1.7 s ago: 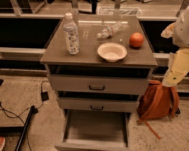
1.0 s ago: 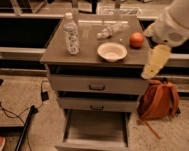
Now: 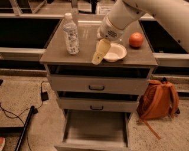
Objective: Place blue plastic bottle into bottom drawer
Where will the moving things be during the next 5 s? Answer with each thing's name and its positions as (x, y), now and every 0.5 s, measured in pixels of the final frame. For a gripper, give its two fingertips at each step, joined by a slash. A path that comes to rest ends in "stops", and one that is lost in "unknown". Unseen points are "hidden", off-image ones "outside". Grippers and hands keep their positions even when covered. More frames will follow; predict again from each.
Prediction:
clear plastic bottle with blue label: (71, 35) (71, 35) (71, 35) (71, 35) (70, 35) (70, 32) (77, 42) (91, 65) (98, 78) (97, 82) (100, 91)
robot gripper with yellow fingers: (95, 63)/(98, 33) (85, 57)/(88, 31) (74, 50)/(79, 29) (65, 44)/(70, 27) (61, 39)/(65, 29) (62, 38)/(66, 27) (69, 50)/(73, 37) (83, 73)/(87, 58) (90, 84)/(94, 71) (90, 88)/(93, 76) (93, 97)/(96, 86)

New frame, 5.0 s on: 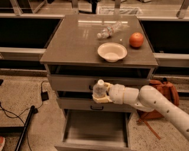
clear plastic bottle with blue label: (100, 91) (101, 96) (104, 104) (112, 120) (111, 125) (106, 125) (101, 124) (99, 133) (99, 134) stops
robot gripper with yellow fingers: (93, 97)/(96, 86) (94, 101)/(98, 91) (98, 109)/(101, 98) (106, 125)/(109, 114) (106, 131)/(108, 120) (101, 130)/(103, 120) (96, 129)/(98, 120) (94, 138)/(96, 129) (93, 139)/(96, 130) stops

